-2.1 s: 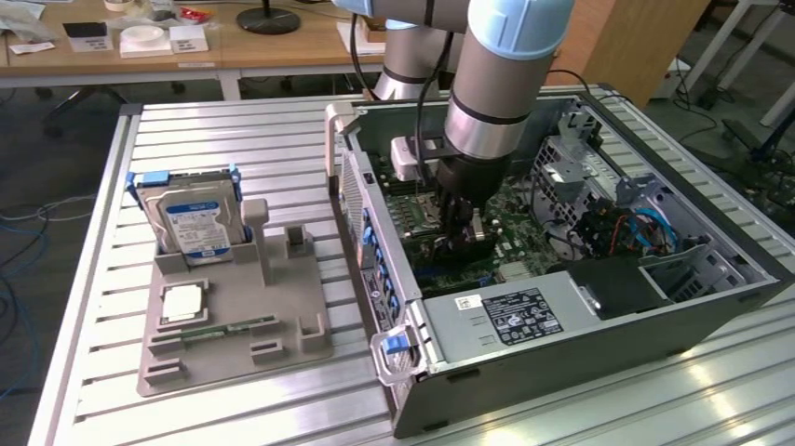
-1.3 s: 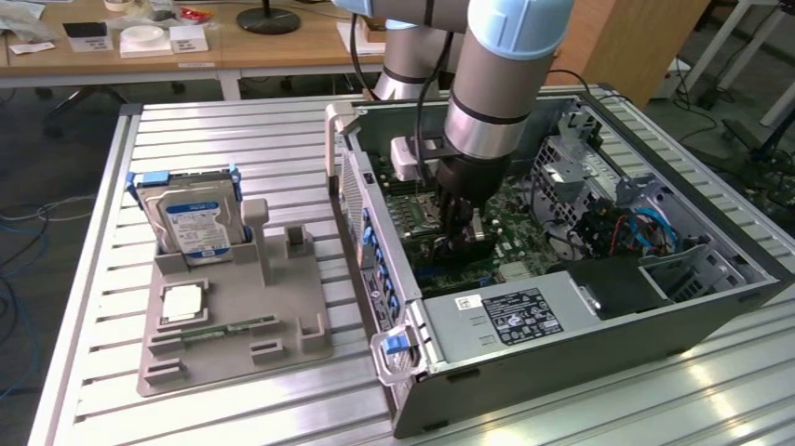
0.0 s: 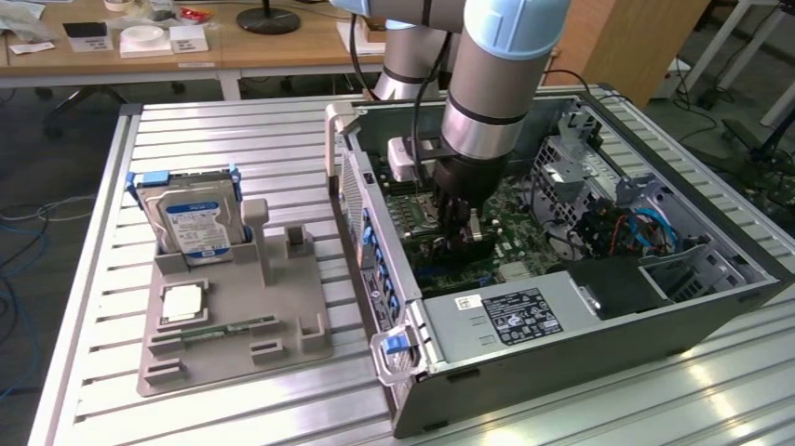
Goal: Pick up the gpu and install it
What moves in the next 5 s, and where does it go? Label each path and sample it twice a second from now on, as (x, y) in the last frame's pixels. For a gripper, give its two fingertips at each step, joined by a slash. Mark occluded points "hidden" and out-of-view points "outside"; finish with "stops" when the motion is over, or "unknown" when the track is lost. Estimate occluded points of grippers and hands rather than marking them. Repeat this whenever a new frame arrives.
robot gripper: (448, 249)/(447, 242) (448, 250)/(446, 242) (448, 249)/(447, 242) (449, 247)/(448, 239) (451, 244)/(449, 237) (452, 242)/(451, 234) (460, 241)/(459, 233) stops

